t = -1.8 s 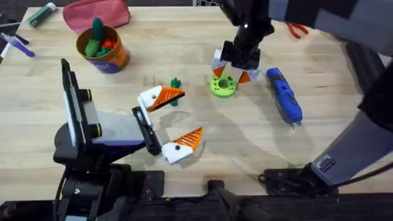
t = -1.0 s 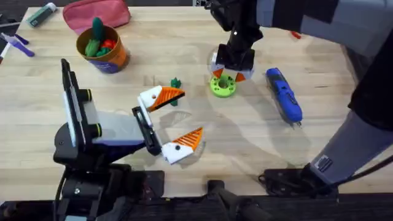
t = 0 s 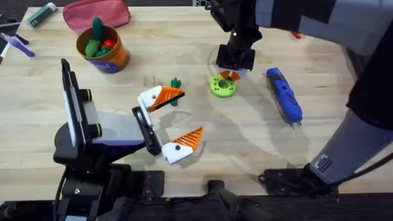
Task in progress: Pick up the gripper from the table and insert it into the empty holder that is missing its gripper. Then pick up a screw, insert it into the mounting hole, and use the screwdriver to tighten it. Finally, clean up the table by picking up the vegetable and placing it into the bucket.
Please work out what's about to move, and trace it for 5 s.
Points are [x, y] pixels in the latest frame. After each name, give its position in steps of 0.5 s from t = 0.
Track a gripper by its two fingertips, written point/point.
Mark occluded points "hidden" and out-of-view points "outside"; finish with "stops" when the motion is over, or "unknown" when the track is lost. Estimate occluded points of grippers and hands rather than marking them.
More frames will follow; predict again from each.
small black screw: [230, 79] [230, 79] [233, 69] hidden hidden hidden hidden hidden hidden hidden hidden
right gripper: [227, 79]/[232, 80] [228, 79]/[231, 80] [232, 71]/[235, 71] [209, 46]/[213, 46] [181, 55]/[184, 56] [157, 86]/[160, 87] [156, 93]/[159, 94] [155, 94]/[158, 95] stops

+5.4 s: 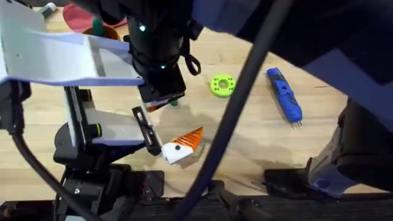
right gripper: [154, 96]/[157, 96] [154, 96]/[157, 96] [153, 97]/[156, 97] [153, 97]/[156, 97] [153, 98]/[156, 96] [152, 100]/[157, 93] [152, 101]/[158, 91] [165, 79]/[171, 62] [220, 63]/[234, 46] [254, 73]/[274, 59] [271, 83]/[296, 72]

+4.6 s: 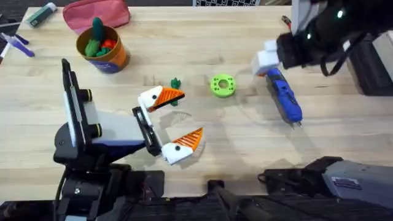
small black screw: [154, 97] [154, 97] [159, 108] [162, 114] stops
blue electric screwdriver: [284, 96] [284, 96] [284, 96] [284, 96] [284, 96] [284, 96] [284, 97] [285, 94] [293, 77] [302, 25] [253, 12]
left gripper: [185, 95]/[203, 128] [185, 95]/[203, 128] [190, 104]/[197, 117] [193, 109]/[194, 111] stops
right gripper: [259, 76]/[279, 63] [274, 85]/[300, 74] [273, 88]/[303, 79] [271, 91]/[302, 83] [267, 94]/[298, 86] [262, 95]/[294, 89] [263, 96]/[293, 90] [273, 91]/[291, 88] [281, 72]/[300, 69] [298, 10]/[317, 9] outside

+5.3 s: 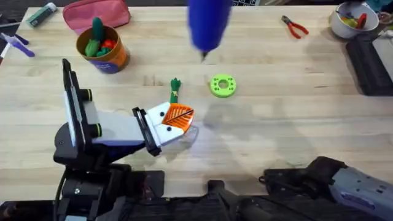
blue electric screwdriver: [209, 14] [162, 38] [133, 47] [122, 54] [119, 55] [120, 56] [122, 57] [120, 60] [117, 54] [117, 53] [124, 50]
right gripper: outside [126, 29]/[139, 5] [119, 63]/[128, 33] [120, 85]/[123, 51] [119, 87]/[120, 53] [119, 87]/[120, 54] [120, 87]/[122, 55] [119, 87]/[121, 56] [115, 84]/[118, 49] [115, 81]/[118, 47] [123, 78]/[125, 45]

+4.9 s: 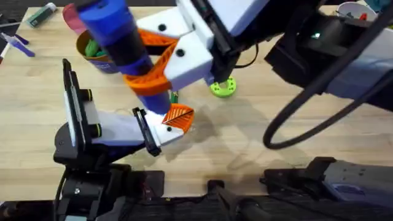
blue electric screwdriver: [124, 49] [123, 52] [123, 54] [122, 57] [119, 61] [119, 61] [117, 57] [121, 53] [123, 53] [122, 55] [121, 56]
right gripper: [123, 78]/[125, 45] [123, 80]/[125, 47] [123, 82]/[124, 50] [122, 85]/[123, 52] [119, 87]/[120, 56] [118, 87]/[119, 55] [118, 85]/[118, 53] [121, 83]/[122, 49] [123, 82]/[125, 49] [122, 84]/[123, 52] [122, 86]/[122, 53]

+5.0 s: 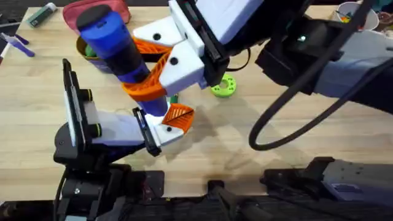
blue electric screwdriver: [121, 56] [121, 57] [123, 61] [122, 60] [120, 62] [119, 63] [120, 62] [122, 61] [120, 63] [119, 65] [118, 61]

